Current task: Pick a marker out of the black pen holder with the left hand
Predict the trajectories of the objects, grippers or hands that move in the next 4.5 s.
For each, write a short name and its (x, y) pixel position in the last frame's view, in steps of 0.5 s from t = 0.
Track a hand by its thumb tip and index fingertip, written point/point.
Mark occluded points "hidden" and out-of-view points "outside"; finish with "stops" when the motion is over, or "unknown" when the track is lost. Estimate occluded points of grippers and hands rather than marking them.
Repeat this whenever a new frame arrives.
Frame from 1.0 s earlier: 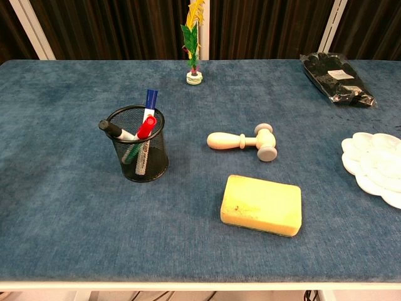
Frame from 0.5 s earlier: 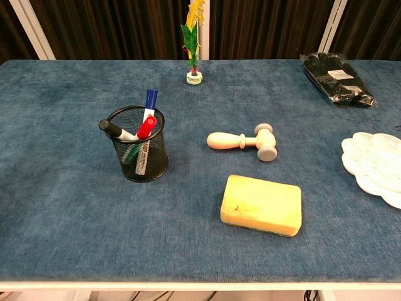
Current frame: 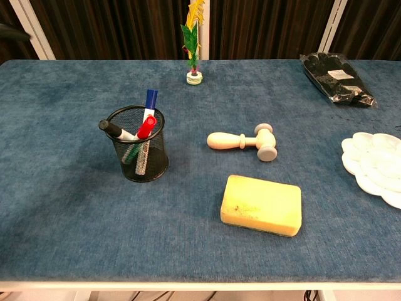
white marker with black cap: (125, 136) (125, 136) (125, 136) (125, 136) (125, 136) (126, 135) (130, 130) (117, 75) (93, 44) (102, 83)
five-fingered robot hand: (0, 129)/(30, 37) (81, 157)/(128, 85) (100, 138)/(123, 108) (103, 135)/(115, 117) (105, 136)/(115, 119) (109, 133)/(114, 120) (112, 127)/(117, 114) (88, 73)/(91, 59) (65, 34)/(65, 20) (84, 75)/(85, 65)

